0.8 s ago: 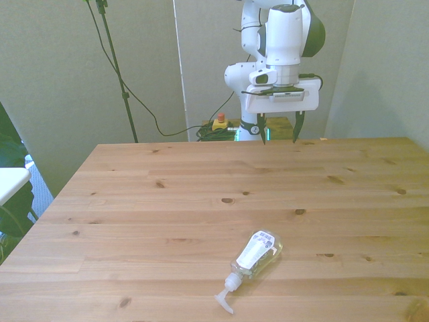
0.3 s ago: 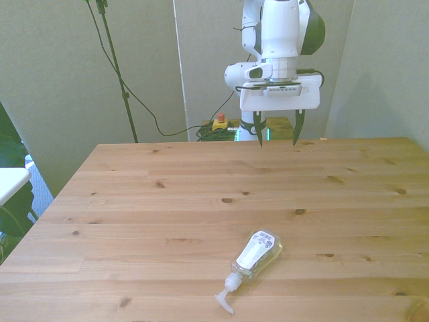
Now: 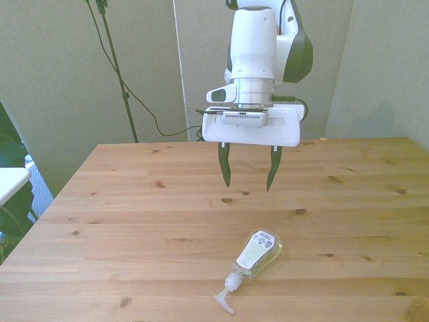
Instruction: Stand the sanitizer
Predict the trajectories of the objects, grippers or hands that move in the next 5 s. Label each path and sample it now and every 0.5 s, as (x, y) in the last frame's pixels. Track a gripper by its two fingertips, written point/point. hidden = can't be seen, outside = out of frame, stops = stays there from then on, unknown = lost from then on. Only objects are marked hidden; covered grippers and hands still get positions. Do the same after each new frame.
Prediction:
clear pump sanitizer bottle: (252, 263) (252, 263) (252, 263) (252, 263) (252, 263) (251, 262) (250, 262) (257, 255) (265, 246) (271, 232) (278, 219)
white robot gripper with dark fingers: (228, 187)/(267, 191) (226, 212)/(268, 219) (218, 239)/(260, 251) (211, 266)/(253, 282) (208, 283)/(245, 301) (212, 287)/(238, 300) (216, 291)/(231, 300) (227, 272)/(241, 278) (241, 248)/(255, 252) (256, 224)/(269, 227) (271, 200)/(283, 202)

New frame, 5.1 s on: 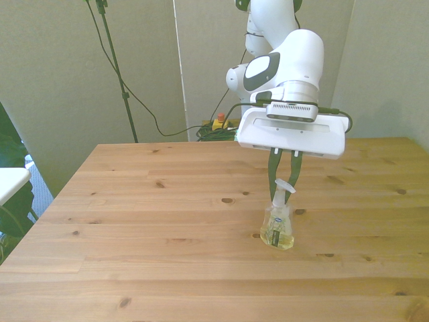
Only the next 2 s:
white robot gripper with dark fingers: (272, 202)/(285, 204) (272, 201)/(285, 203) (263, 201)/(289, 206) (257, 193)/(300, 199) (248, 176)/(288, 180)

